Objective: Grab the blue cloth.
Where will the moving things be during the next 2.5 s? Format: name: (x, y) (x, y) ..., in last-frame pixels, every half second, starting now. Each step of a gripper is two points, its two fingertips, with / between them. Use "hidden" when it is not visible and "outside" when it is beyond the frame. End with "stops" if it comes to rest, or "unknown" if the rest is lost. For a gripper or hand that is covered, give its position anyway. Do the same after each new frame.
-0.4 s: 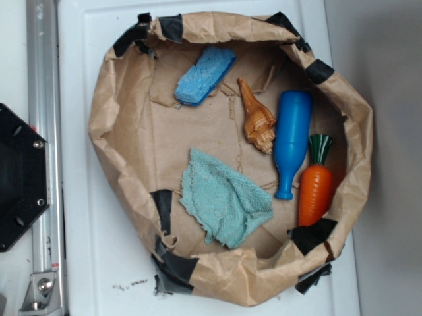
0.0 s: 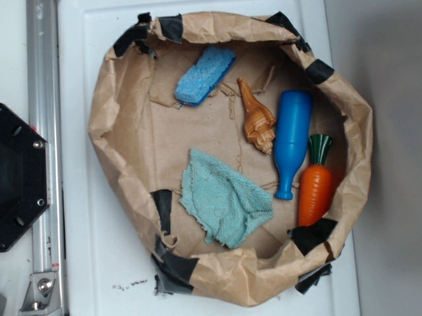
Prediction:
light blue cloth: (223, 199) (223, 199) (223, 199) (224, 198) (228, 192) (226, 151)
robot's right gripper: outside (172, 112)/(183, 197) (230, 143)/(233, 209) (219, 194)/(212, 254) (248, 168)/(244, 225) (256, 139)/(257, 172)

